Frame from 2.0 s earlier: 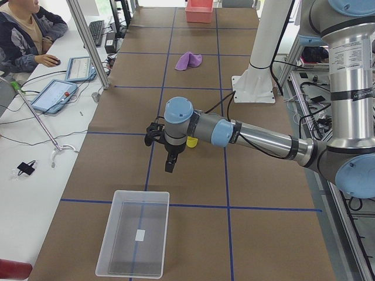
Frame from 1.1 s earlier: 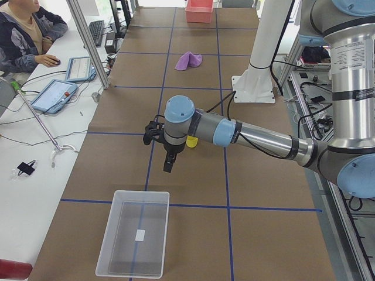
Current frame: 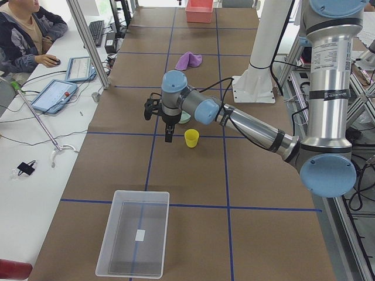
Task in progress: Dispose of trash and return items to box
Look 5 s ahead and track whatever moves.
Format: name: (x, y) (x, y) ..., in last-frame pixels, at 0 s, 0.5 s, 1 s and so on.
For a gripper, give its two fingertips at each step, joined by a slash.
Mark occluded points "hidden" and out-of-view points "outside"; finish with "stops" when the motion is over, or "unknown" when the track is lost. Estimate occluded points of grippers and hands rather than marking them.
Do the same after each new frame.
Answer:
light green bowl: (182, 115) (182, 115) (182, 115) (182, 115) (180, 113) (179, 112) (174, 119) (157, 148) (139, 177) (131, 202) (134, 220)
robot's left gripper: (167, 144)/(170, 127) (180, 126)/(183, 113) (185, 120)/(186, 108) (181, 121)/(182, 109) (177, 127)/(178, 116) (177, 124)/(177, 118) (177, 117)/(177, 116) (156, 133)/(156, 133) (128, 183)/(129, 182) (124, 215)/(124, 214) (131, 230)/(131, 228)
robot's right gripper: (180, 7)/(178, 2) (182, 8)/(180, 4) (184, 10)/(182, 6) (185, 13)/(183, 9) (185, 13)/(184, 10) (185, 13)/(183, 10) (185, 13)/(183, 9) (184, 16)/(182, 13) (183, 29)/(182, 25) (188, 42)/(186, 37) (191, 49)/(189, 44)

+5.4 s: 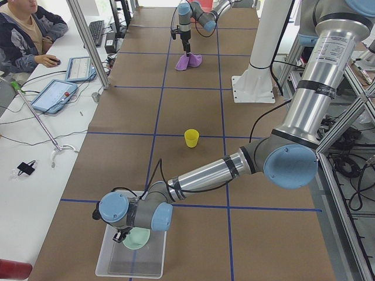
yellow cup: (192, 138) (192, 138) (192, 138) (192, 138) (192, 138) (192, 138) (192, 138) (192, 138) (192, 138) (192, 137) (179, 145)
purple cloth: (188, 60) (189, 60) (190, 48) (190, 27) (190, 7) (194, 1) (198, 5) (199, 8) stops
robot's left gripper: (128, 232)/(133, 224) (122, 221)/(129, 208) (117, 184)/(123, 169) (139, 147)/(141, 133) (155, 138)/(156, 125) (160, 141)/(162, 128) (175, 143)/(178, 130) (184, 149)/(188, 138) (188, 149)/(190, 138) (190, 142)/(190, 142) (185, 142)/(185, 142)
robot's right gripper: (187, 57)/(184, 52) (187, 58)/(186, 55) (190, 49)/(190, 49) (190, 19)/(190, 19) outside outside outside outside outside outside (183, 10)/(182, 6)

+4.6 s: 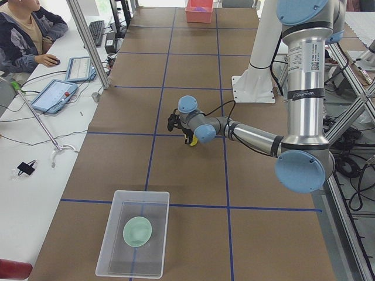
yellow cup: (192, 137) (177, 146) (165, 158) (156, 177) (148, 196) (144, 208) stops
robot's left gripper: (190, 142)/(190, 141) (182, 144)/(182, 143) (151, 168)/(151, 167) (130, 196)/(131, 196) (137, 213)/(137, 213) (141, 214)/(141, 214) (140, 214)/(143, 209) (133, 197)/(143, 179) (145, 153)/(151, 136) (157, 142)/(162, 125) (161, 146)/(166, 129)
robot's right gripper: (185, 1)/outside (183, 11)/(182, 7) (183, 20)/(182, 15) (183, 24)/(182, 20) (183, 26)/(182, 22) (184, 26)/(182, 22) (184, 27)/(183, 22) (184, 27)/(183, 22) (183, 24)/(183, 20) (185, 14)/(184, 9) (185, 10)/(185, 6)

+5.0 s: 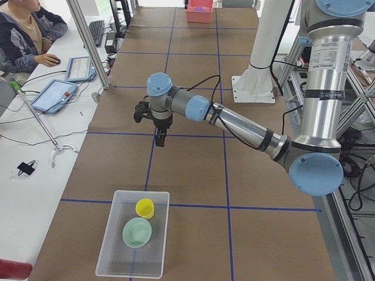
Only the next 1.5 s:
robot's left gripper: (161, 146)/(166, 129) (161, 157)/(169, 141) (162, 158)/(170, 141) (164, 156)/(172, 139)

